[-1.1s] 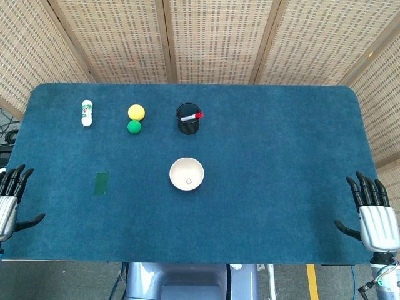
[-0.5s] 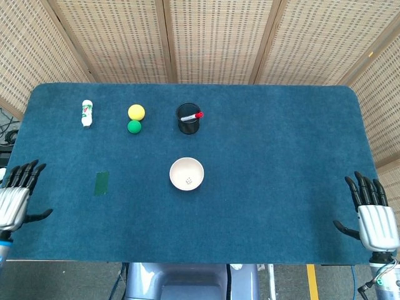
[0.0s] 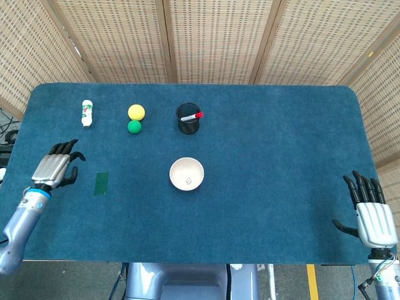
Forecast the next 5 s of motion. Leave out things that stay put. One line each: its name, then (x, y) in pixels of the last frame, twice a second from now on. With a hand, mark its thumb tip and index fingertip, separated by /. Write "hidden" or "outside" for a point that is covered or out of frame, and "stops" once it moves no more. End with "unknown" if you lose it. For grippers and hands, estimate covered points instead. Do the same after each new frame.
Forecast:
left robot hand: (76, 167)/(85, 160) (89, 168)/(98, 163) (96, 170)/(103, 166) (98, 171)/(106, 168) (100, 173)/(107, 170) (101, 175)/(107, 172) (99, 171)/(106, 171) (100, 171)/(105, 167) (102, 173)/(105, 169) (104, 176)/(107, 170) (105, 177)/(108, 170)

